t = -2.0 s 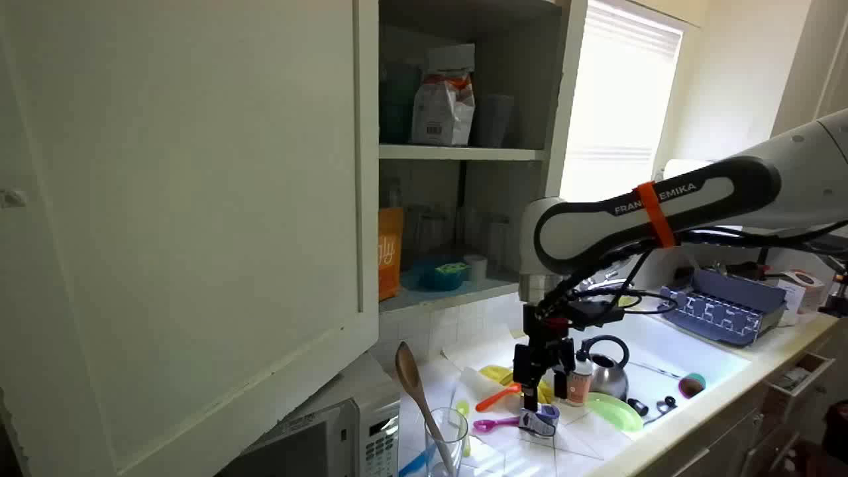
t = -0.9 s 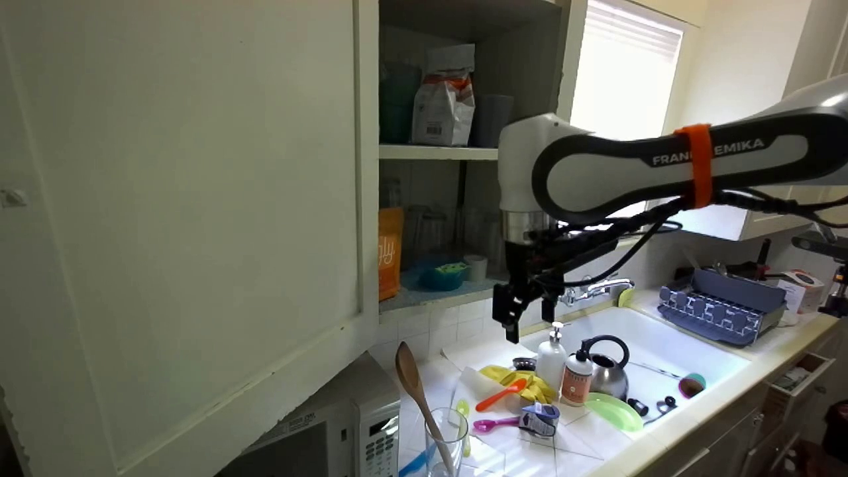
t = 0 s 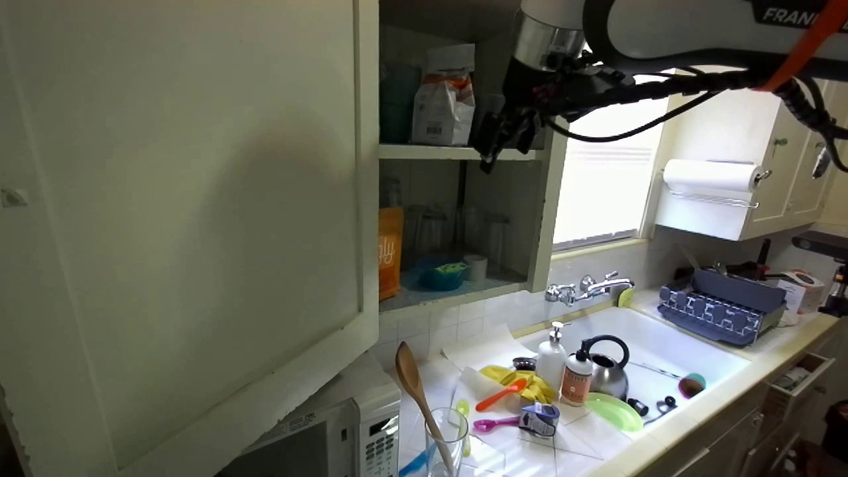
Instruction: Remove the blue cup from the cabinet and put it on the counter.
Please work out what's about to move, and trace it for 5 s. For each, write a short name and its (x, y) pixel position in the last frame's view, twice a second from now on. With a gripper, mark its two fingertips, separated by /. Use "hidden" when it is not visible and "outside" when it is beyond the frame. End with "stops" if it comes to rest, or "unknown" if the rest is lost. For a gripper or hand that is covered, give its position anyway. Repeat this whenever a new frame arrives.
translucent blue-green cup: (399, 102) (399, 102) (399, 102) (399, 102) (399, 102) (399, 102) (399, 102) (398, 97) (396, 86) (400, 86) (412, 83)
gripper: (521, 151)/(488, 170) (520, 153)/(486, 172) (506, 95)/(478, 122) (453, 71)/(437, 105) (425, 61)/(420, 103) (413, 52)/(411, 93) (403, 72)/(402, 96) (399, 83)/(399, 86) (396, 75)/(396, 77) (399, 79)/(399, 81) (413, 68)/(412, 70)

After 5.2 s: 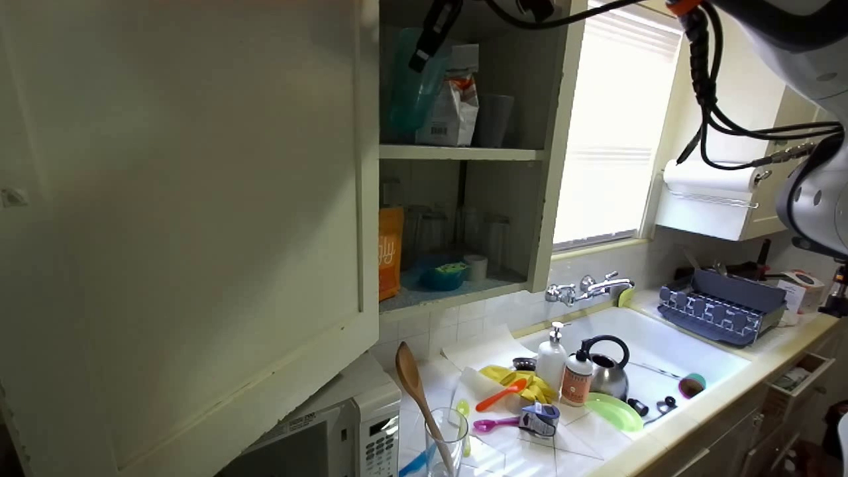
translucent blue-green cup: (417, 81) (423, 101) (428, 121) (435, 143) (468, 188) (499, 231) (507, 244) (504, 248) (471, 296) (453, 345) (494, 384)
gripper: (417, 65)/(416, 67) (405, 58)/(403, 58) (420, 84)/(419, 84) (431, 107)/(429, 107) (455, 153)/(453, 154) (481, 205)/(478, 206) (486, 215)/(483, 216) (484, 217)/(481, 218) (442, 265)/(439, 266) (437, 319)/(434, 320) (498, 370)/(495, 370)

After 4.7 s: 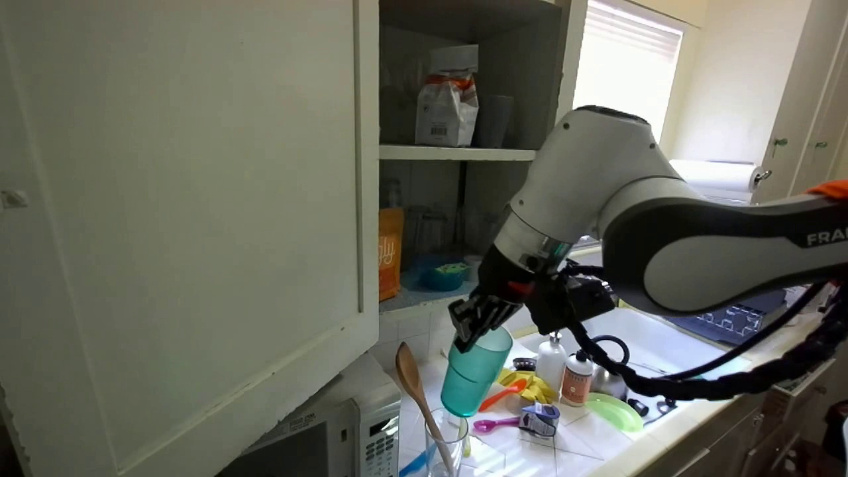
translucent blue-green cup: (474, 370) (512, 396) (533, 409) (567, 437) (562, 416) (558, 415) (517, 403) (503, 419) (496, 427) stops
gripper: (463, 346)/(461, 347) (503, 371)/(501, 371) (519, 385)/(517, 386) (552, 417)/(550, 418) (548, 394)/(546, 394) (545, 393)/(542, 393) (507, 388)/(505, 389) (490, 406)/(488, 406) (486, 414)/(484, 415) (486, 411)/(476, 416) (479, 366)/(451, 375)

